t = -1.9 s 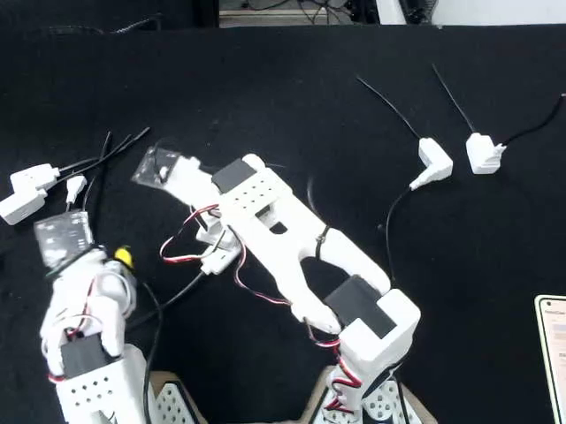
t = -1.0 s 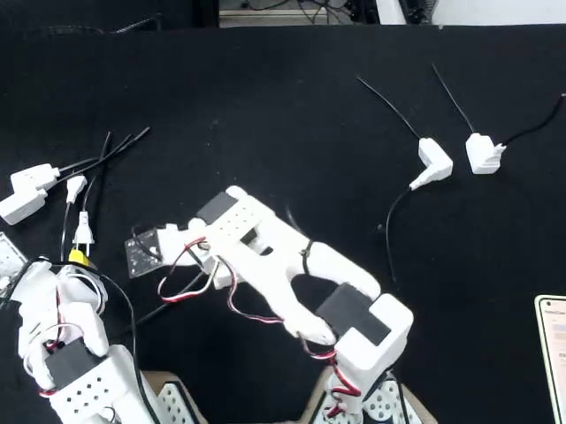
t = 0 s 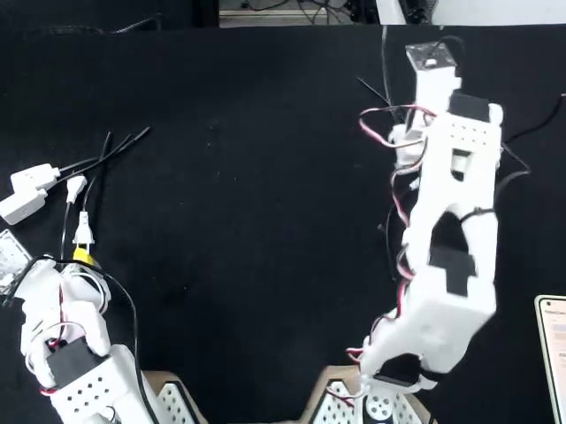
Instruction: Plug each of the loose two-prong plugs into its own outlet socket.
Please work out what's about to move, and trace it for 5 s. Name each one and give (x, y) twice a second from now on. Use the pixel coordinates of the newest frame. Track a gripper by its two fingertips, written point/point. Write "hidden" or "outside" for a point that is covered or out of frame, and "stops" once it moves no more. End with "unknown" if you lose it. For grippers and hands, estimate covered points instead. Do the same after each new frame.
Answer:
white outlet socket with black cord: (406, 145) (398, 150) (393, 158) (396, 159) (388, 158) (382, 157) stops
white two-prong plug with black cord: hidden hidden (391, 169) (390, 168) (372, 168) (358, 168) stops
white outlet socket with black cord: (21, 205) (21, 205) (21, 205) (21, 205) (21, 205) (21, 205) hidden hidden (20, 202) (17, 194) (13, 190)
white outlet socket with black cord: (34, 178) (34, 178) (34, 178) (34, 178) (34, 178) (34, 178) (34, 178) (34, 178) (33, 176) (30, 166) (29, 163)
left gripper: (80, 248)/(64, 254) (80, 247)/(64, 254) (80, 247)/(64, 254) (82, 247)/(65, 254) (90, 244)/(70, 250) (91, 239)/(70, 243) (70, 222)/(47, 223) (48, 205)/(24, 204) (36, 196)/(12, 189) (31, 189)/(7, 178) (31, 190)/(6, 176)
right gripper: (401, 156)/(417, 156) (390, 166)/(407, 166) (385, 169)/(405, 169) (380, 165)/(407, 165) (319, 202)/(344, 195) (270, 235)/(293, 222) (268, 251)/(291, 237) (267, 267)/(289, 251) stops

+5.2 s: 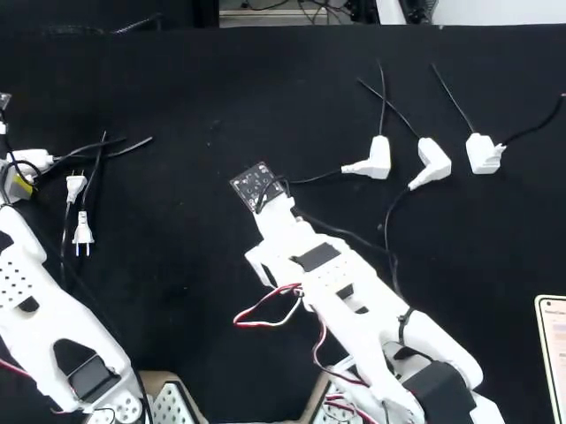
white outlet socket with black cord: (11, 188) (9, 186) (4, 182) (5, 205) (33, 243) (39, 252) (62, 252) (136, 268) (185, 289) (177, 283) (182, 285)
white outlet socket with black cord: (28, 162) (24, 155) (11, 135) stops
left gripper: (31, 191)/(5, 175) (26, 190)/(3, 176) (16, 188)/(0, 176) (13, 211)/(0, 198) (40, 249)/(25, 235) (48, 258)/(30, 244) (76, 253)/(56, 241) (154, 265)/(132, 253) (200, 286)/(180, 273) (180, 272)/(162, 263) (172, 267)/(156, 261)
right gripper: (267, 270)/(288, 254) (267, 270)/(288, 254) (267, 270)/(288, 254) (267, 270)/(288, 254) (267, 270)/(288, 254) (267, 269)/(288, 253) (268, 255)/(291, 241) (278, 228)/(304, 218) (287, 222)/(314, 213) (284, 227)/(311, 216) (284, 227)/(311, 216)

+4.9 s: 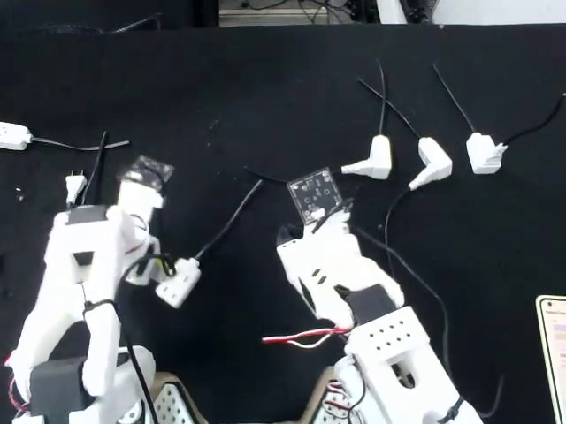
white outlet socket with black cord: (179, 283) (195, 294) (207, 303) (197, 303) (192, 304) (195, 304) (210, 280) (216, 254) stops
left gripper: (165, 269)/(149, 263) (200, 257)/(185, 252) (221, 250)/(208, 247) (190, 265)/(176, 264) (158, 283)/(137, 275) (187, 320)/(187, 293) (207, 297)/(202, 269) (217, 269)/(209, 242) (162, 240)/(141, 224) (89, 232)/(69, 224) (88, 226)/(69, 223)

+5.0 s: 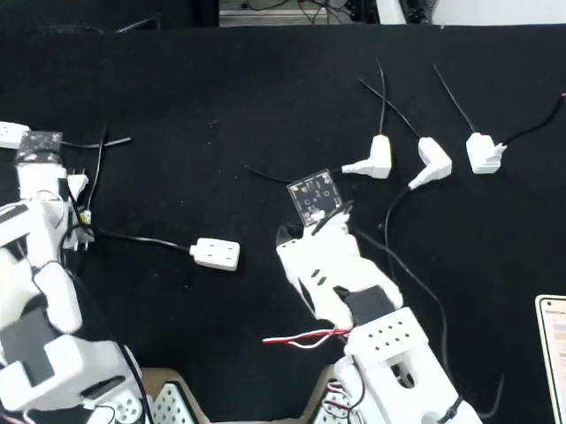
white two-prong plug with black cord: (76, 185) (72, 189) (69, 192) (69, 193) (71, 193) (68, 197) (62, 203) hidden hidden hidden (274, 243)
left gripper: (88, 226)/(69, 223) (78, 224)/(59, 217) (68, 222)/(50, 212) (68, 214)/(51, 205) (76, 201)/(60, 195) (76, 199)/(60, 195) (73, 200)/(58, 197) (131, 210)/(117, 207) (210, 231)/(196, 230) (202, 235)/(187, 236) (194, 238)/(179, 240)
right gripper: (283, 226)/(311, 216) (283, 226)/(311, 216) (283, 226)/(311, 216) (283, 226)/(311, 216) (283, 226)/(311, 216) (283, 226)/(311, 216) (283, 226)/(311, 216) (315, 230)/(343, 222) (352, 238)/(380, 231) (327, 245)/(354, 234) (300, 251)/(326, 237)

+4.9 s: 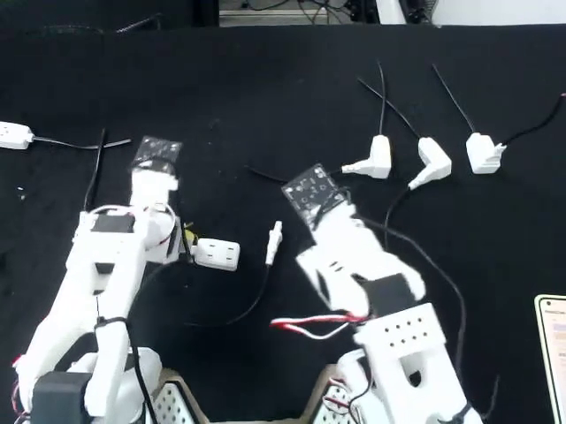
white two-prong plug with black cord: (274, 243) hidden hidden (264, 230) (281, 222) (273, 236) (271, 230) (270, 225) hidden hidden hidden
left gripper: (195, 238)/(180, 240) (188, 236)/(173, 238) (185, 235)/(170, 237) (185, 235)/(170, 237) (185, 235)/(170, 237) (184, 237)/(169, 238) (182, 238)/(165, 238) (178, 231)/(155, 232) (170, 205)/(128, 212) (177, 211)/(134, 214) (194, 221)/(154, 218)
right gripper: (306, 251)/(333, 237) (276, 252)/(301, 241) (264, 251)/(282, 243) (263, 242)/(276, 235) (279, 234)/(293, 227) (271, 248)/(284, 240) (269, 242)/(282, 234) (258, 240)/(271, 232) (221, 253)/(231, 243) (205, 259)/(215, 249) (203, 267)/(213, 256)

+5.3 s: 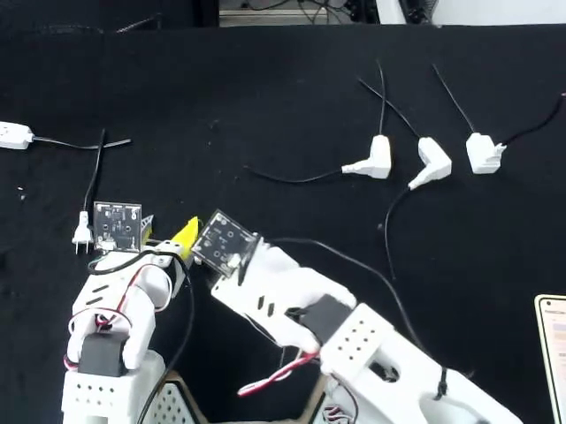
left gripper: (196, 216)/(153, 216) (196, 215)/(152, 214) (197, 216)/(154, 215) (198, 218)/(156, 217) (198, 219)/(156, 218) (184, 218)/(142, 220) (175, 216)/(135, 221) (178, 222)/(150, 226) (183, 236)/(162, 240) (184, 257)/(164, 260) (166, 253)/(146, 259)
right gripper: (207, 269)/(218, 258) (206, 265)/(218, 254) (206, 261)/(218, 250) (205, 258)/(218, 248) (205, 258)/(218, 248) (206, 257)/(218, 248) (212, 260)/(223, 249) (218, 263)/(228, 252) (222, 265)/(232, 254) (228, 266)/(238, 255) (228, 260)/(239, 248)

